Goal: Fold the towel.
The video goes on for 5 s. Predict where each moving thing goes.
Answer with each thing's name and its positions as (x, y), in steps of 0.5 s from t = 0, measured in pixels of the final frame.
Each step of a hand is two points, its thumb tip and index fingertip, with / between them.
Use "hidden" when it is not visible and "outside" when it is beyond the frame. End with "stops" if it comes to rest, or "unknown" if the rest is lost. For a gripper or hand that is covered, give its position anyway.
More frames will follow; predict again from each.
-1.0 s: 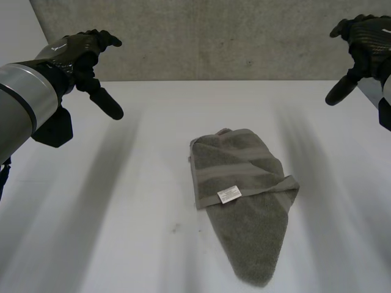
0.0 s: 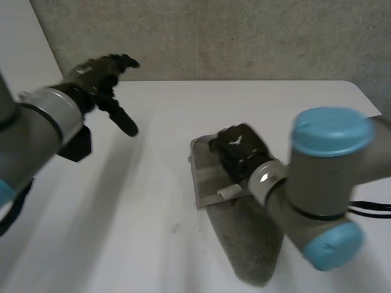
gray towel: (243, 197) (243, 197) (250, 192) (264, 197) (280, 206) (296, 215) (270, 182) (233, 148) (193, 154) (186, 158) (190, 154)
left robot hand: (133, 132)/(137, 65) (165, 167)/(184, 111) (170, 167)/(191, 113) (185, 177)/(204, 132) (203, 193)/(220, 158) (222, 208)/(237, 184) (183, 133)/(194, 118) (139, 74)/(145, 66) (130, 175)/(138, 164) (130, 198)/(140, 185) (134, 197)/(143, 180)
right robot hand: (235, 180)/(211, 148) (226, 200)/(208, 164) (240, 178)/(227, 155) (267, 174)/(254, 153) (295, 177)/(281, 155) (324, 179)/(309, 156) (320, 126)/(306, 107) (306, 88)/(293, 74) (280, 166)/(266, 153) (283, 213)/(262, 178) (300, 201)/(283, 171)

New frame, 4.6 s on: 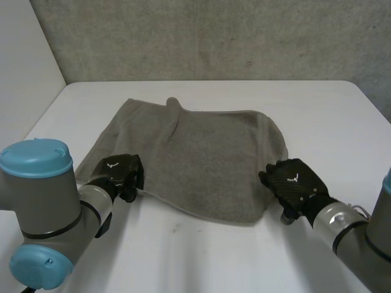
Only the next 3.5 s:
gray towel: (186, 159) (191, 153) (196, 146) (204, 148) (210, 153) stops
left robot hand: (130, 198)/(141, 186) (135, 197)/(144, 179) (140, 195)/(147, 172) (131, 195)/(139, 170) (118, 200)/(127, 175) (102, 197)/(111, 176) (85, 192)/(93, 175) (69, 188)/(76, 174)
right robot hand: (285, 220)/(263, 181) (304, 196)/(289, 168) (323, 172)/(314, 156) (342, 161)/(335, 149) (352, 163)/(345, 151) (356, 164)/(348, 152) (359, 164)/(350, 152) (361, 164)/(352, 152)

